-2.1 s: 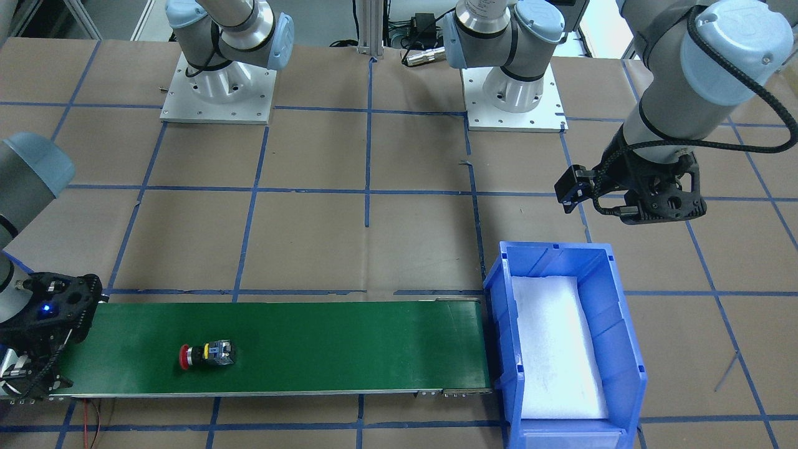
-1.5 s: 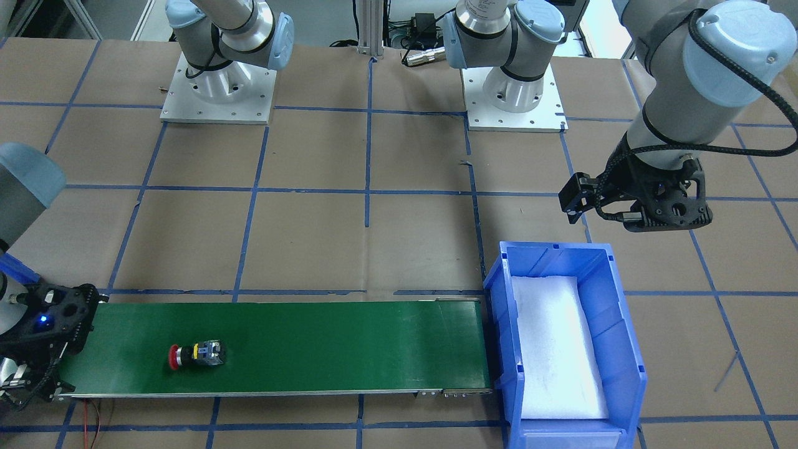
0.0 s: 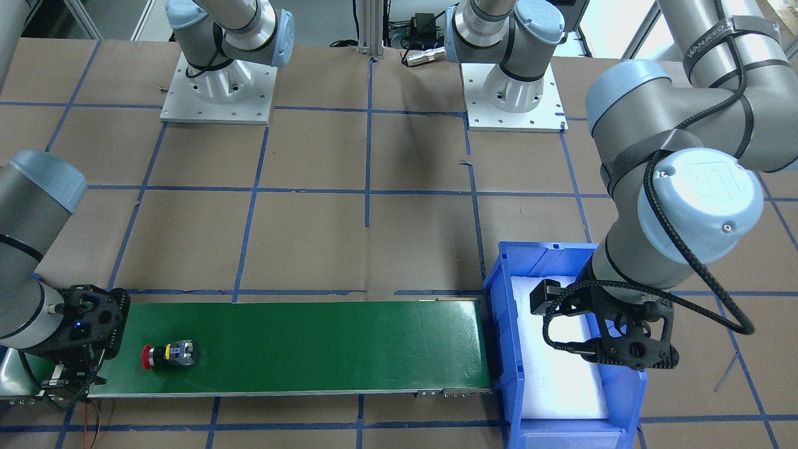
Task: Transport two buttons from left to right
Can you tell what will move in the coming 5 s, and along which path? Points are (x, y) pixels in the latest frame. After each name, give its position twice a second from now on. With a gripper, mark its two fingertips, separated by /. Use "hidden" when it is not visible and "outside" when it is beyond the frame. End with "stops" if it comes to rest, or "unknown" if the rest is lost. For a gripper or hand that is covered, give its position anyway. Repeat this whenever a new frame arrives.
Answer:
red-capped push button: (168, 355) (161, 355) (153, 355) (145, 355) (138, 355) hidden hidden hidden hidden hidden hidden
robot's left gripper: (612, 319)/(548, 316) (597, 340)/(535, 335) (602, 375)/(539, 370) (609, 374)/(544, 369) (649, 317)/(576, 313) (637, 267)/(567, 264) (634, 251)/(564, 248) (660, 224)/(584, 223) (676, 202)/(595, 201) stops
robot's right gripper: (114, 323)/(99, 379) (121, 326)/(105, 382) (131, 328)/(116, 382) (143, 327)/(129, 380) (149, 324)/(135, 375) (141, 339)/(135, 361) (56, 349)/(45, 370) outside outside outside outside

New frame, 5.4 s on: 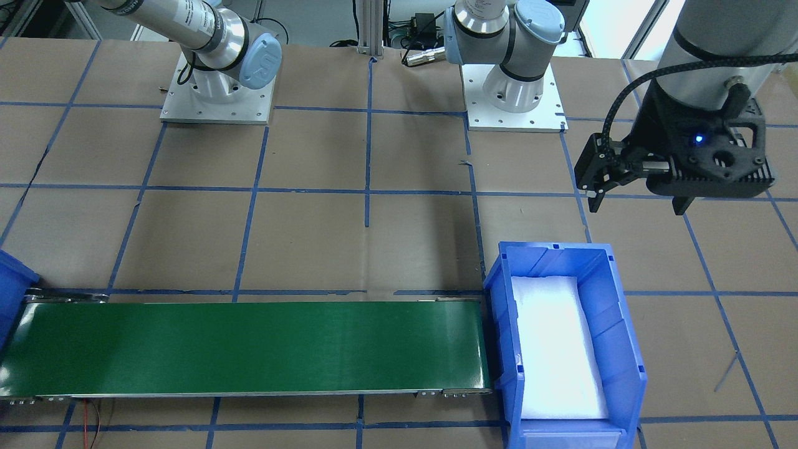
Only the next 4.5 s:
robot's left gripper: (670, 210)/(594, 208) (648, 216)/(579, 215) (649, 208)/(585, 206) (640, 207)/(577, 204) (615, 208)/(554, 202) (612, 210)/(552, 204) (614, 212)/(554, 206) (617, 216)/(556, 210) stops
robot's right gripper: outside outside outside outside (73, 130)/(11, 174) (166, 148)/(94, 167) (202, 158)/(132, 163) (195, 161)/(123, 164) stops

